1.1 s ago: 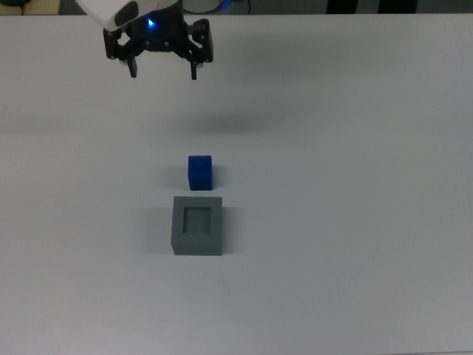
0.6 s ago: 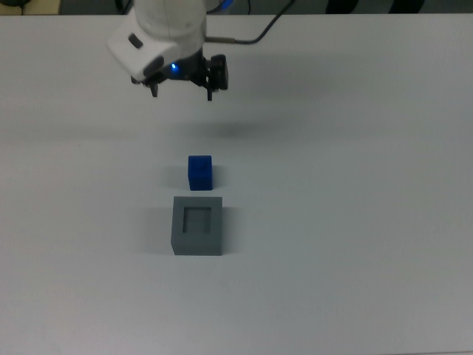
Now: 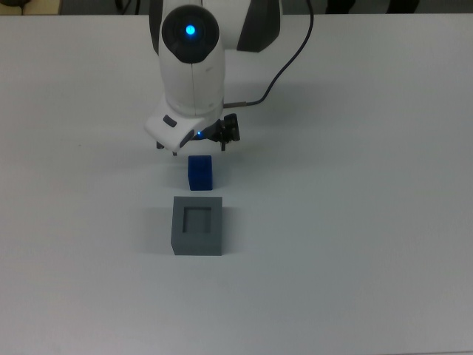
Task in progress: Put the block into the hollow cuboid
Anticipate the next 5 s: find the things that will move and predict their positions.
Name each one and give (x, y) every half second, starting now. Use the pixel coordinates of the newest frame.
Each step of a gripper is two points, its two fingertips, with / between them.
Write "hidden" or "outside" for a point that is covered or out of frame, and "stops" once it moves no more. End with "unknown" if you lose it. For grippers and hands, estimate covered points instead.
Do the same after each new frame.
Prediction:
blue block: (200, 173) (200, 173) (198, 168) (194, 155) (182, 172) (188, 202) (190, 210) (191, 209) (191, 201) (191, 202) (193, 209)
gripper: (179, 152)/(223, 147) (179, 165)/(219, 161) (190, 170)/(213, 167) (186, 142)/(212, 140) (168, 168)/(196, 169) (176, 198)/(203, 199) (178, 201)/(204, 202) (178, 201)/(205, 201) (179, 190)/(206, 190) (179, 191)/(206, 191) (179, 202)/(206, 202)

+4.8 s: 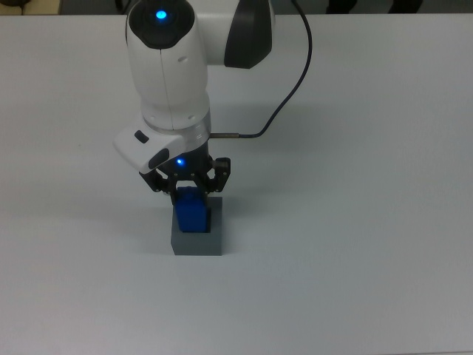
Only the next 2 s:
gripper: (179, 201)/(206, 201) (182, 202)/(209, 202) (186, 202)/(212, 202) (184, 194)/(210, 195) (170, 176)/(217, 180)

